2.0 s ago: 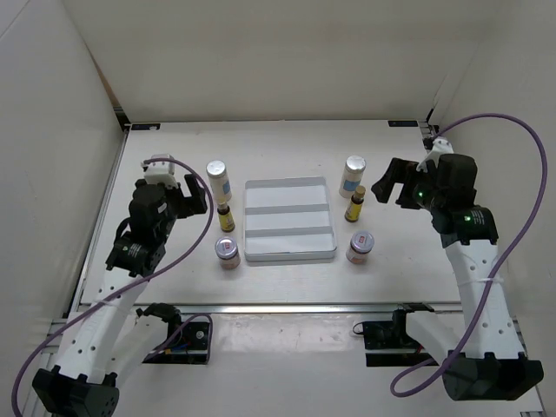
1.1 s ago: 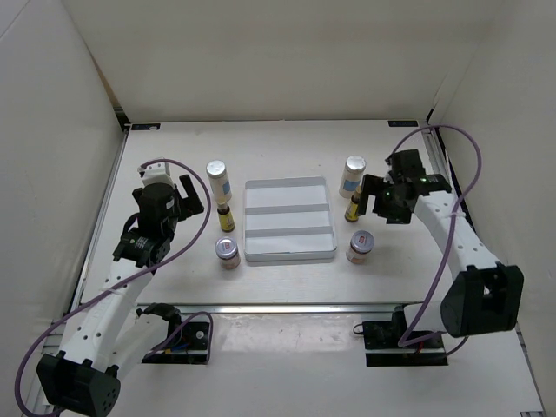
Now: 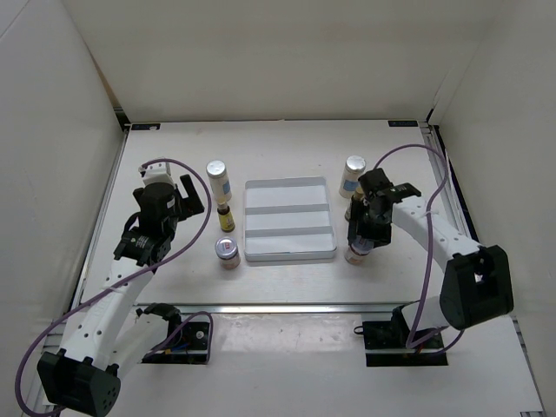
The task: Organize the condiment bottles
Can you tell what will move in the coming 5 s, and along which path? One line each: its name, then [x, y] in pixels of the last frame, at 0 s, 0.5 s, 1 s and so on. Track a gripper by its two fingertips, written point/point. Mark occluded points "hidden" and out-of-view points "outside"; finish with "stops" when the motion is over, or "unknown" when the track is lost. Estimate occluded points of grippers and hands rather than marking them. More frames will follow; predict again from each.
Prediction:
short jar with silver lid: [359, 248] [349, 223] [326, 232] [320, 235] stops
short jar with silver lid: [228, 253] [228, 253] [228, 253] [228, 253] [228, 253] [228, 253] [227, 252] [226, 249] [239, 232] [255, 237] [258, 237]
robot's left gripper: [166, 202]/[196, 194] [166, 202]/[196, 194] [166, 202]/[196, 194] [176, 207]/[204, 200] [198, 211]/[225, 212] [216, 250]/[243, 250] [208, 255]/[236, 253] [214, 251]/[236, 249] [235, 220]/[257, 221] [245, 235]/[266, 238] [246, 231]/[274, 234]
robot's right gripper: [351, 242]/[371, 245] [343, 220]/[365, 221] [314, 231]/[334, 228] [306, 233]/[334, 228] [312, 199]/[344, 193] [315, 211]/[347, 204] [315, 211]/[347, 205] [317, 215]/[349, 209] [325, 211]/[357, 206] [334, 211]/[367, 207] [353, 201]/[386, 202]

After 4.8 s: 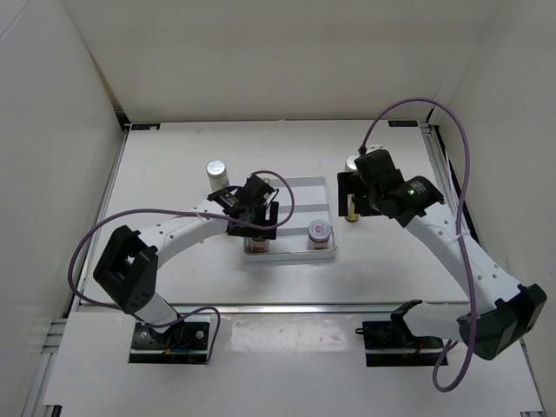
small yellow-label bottle: [354, 204] [354, 203] [354, 195] [342, 185] [325, 189] [320, 202] stops
small yellow-label bottle: hidden [225, 215] [225, 215] [225, 215] [225, 215] [225, 215] [225, 215] [224, 214] [237, 189] [258, 206] [256, 208]
robot's left gripper: [246, 235]/[272, 237] [234, 207]/[264, 209] [181, 218]/[211, 214] [171, 220]/[202, 216] [172, 220]/[202, 216] [175, 220]/[205, 216] [194, 201]/[223, 198] [210, 202]/[232, 201] [230, 174]/[240, 174] [256, 192]/[265, 193] [245, 193]/[272, 194]
robot's right gripper: [343, 207]/[377, 205] [356, 196]/[388, 199] [352, 200]/[367, 201] [348, 188]/[358, 188] [322, 190]/[332, 188] [321, 203]/[330, 201] [310, 190]/[340, 187] [316, 176]/[348, 173] [328, 182]/[360, 179] [339, 179]/[373, 178] [345, 182]/[379, 181]

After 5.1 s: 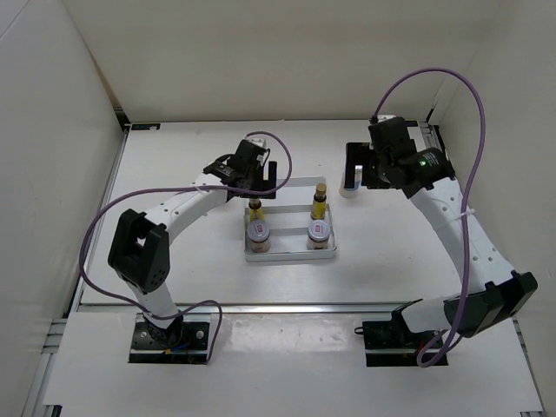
tall white blue-label bottle: [352, 176] [352, 176] [352, 176] [352, 176] [352, 176] [350, 172] [341, 156] [320, 175] [314, 181] stops
robot's left gripper: [244, 192]/[271, 194] [206, 157]/[238, 157] [189, 174]/[219, 172] [184, 177]/[214, 175] [183, 181]/[212, 179] [182, 183]/[212, 180] [180, 183]/[209, 179] [178, 183]/[207, 180] [185, 173]/[213, 168] [202, 174]/[228, 171] [209, 176]/[227, 174]
robot's right gripper: [349, 180]/[384, 180] [345, 165]/[374, 168] [343, 162]/[359, 163] [333, 125]/[350, 124] [337, 155]/[366, 153] [347, 172]/[365, 171] [338, 150]/[357, 149] [308, 169]/[326, 165] [306, 178]/[332, 172] [309, 166]/[336, 159] [311, 160]/[340, 154]

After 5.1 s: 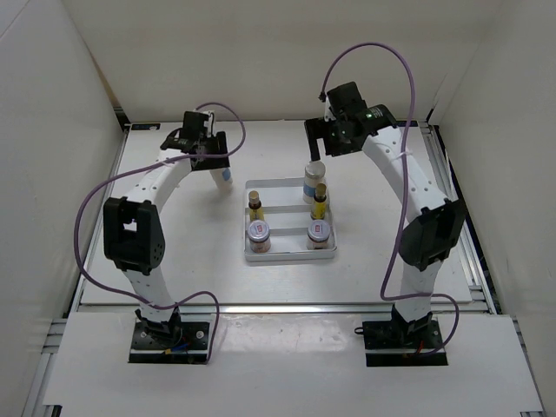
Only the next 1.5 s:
tall white blue-label bottle: [220, 169] [245, 163] [259, 184] [255, 184]
robot's left gripper: [210, 167]/[229, 165] [235, 158]/[253, 158] [249, 180]/[267, 181] [238, 181]/[264, 184]
robot's right gripper: [313, 158]/[343, 152] [318, 162]/[348, 156] [323, 166]/[353, 161] [320, 173]/[351, 171]

